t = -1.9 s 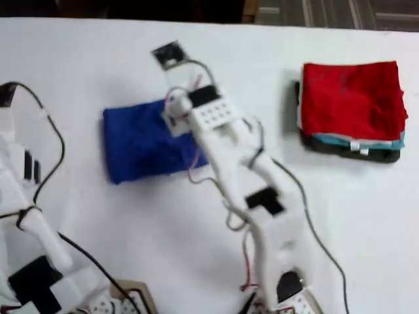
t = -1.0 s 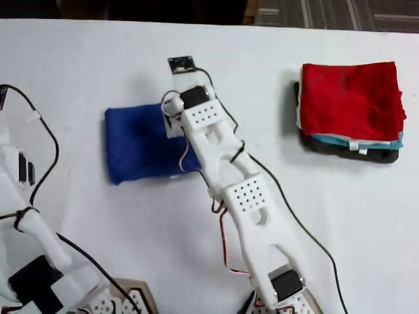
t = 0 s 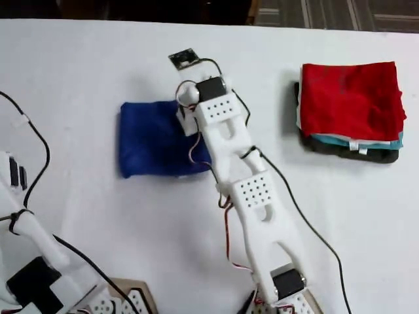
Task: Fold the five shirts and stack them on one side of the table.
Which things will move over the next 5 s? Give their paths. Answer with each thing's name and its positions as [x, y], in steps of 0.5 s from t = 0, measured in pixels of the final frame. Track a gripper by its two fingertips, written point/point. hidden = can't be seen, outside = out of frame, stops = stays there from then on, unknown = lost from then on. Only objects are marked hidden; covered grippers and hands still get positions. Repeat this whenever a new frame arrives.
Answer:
folded blue shirt: [171, 138] [171, 139] [171, 138] [176, 135] [216, 116] [290, 83] [342, 83] [354, 97] [357, 103] [357, 103] [362, 103]
left gripper: [6, 170]/[12, 171] [5, 169]/[11, 170] [4, 168]/[10, 169] [4, 168]/[10, 169] [4, 168]/[10, 169] [7, 166]/[13, 168] [11, 164]/[17, 165] [12, 164]/[18, 165] [12, 164]/[18, 165] [12, 164]/[18, 165] [16, 164]/[22, 165]
right gripper: [197, 124]/[206, 121] [193, 134]/[213, 128] [191, 137]/[213, 131] [200, 132]/[210, 130] [238, 110]/[243, 109] [310, 77]/[315, 77] [366, 81]/[371, 82] [385, 97]/[391, 97] [391, 100]/[397, 103] [389, 98]/[398, 101] [389, 100]/[401, 104]

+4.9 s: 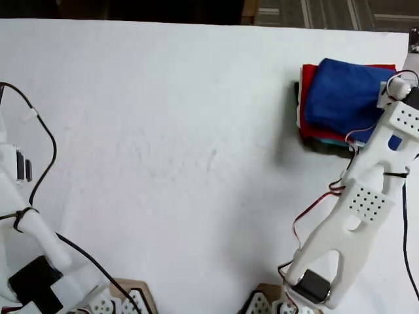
left gripper: [12, 164]/[18, 165] [31, 167]/[39, 167] [84, 198]/[90, 200] [91, 209]/[97, 211] [95, 216]/[102, 217] [103, 219]/[109, 219] [110, 223]/[117, 223] stops
right gripper: [391, 105]/[403, 108] [383, 84]/[394, 86] [339, 118]/[348, 118] [322, 169]/[330, 170] [307, 207]/[313, 207] [299, 218]/[305, 218] [297, 222]/[303, 222] stops

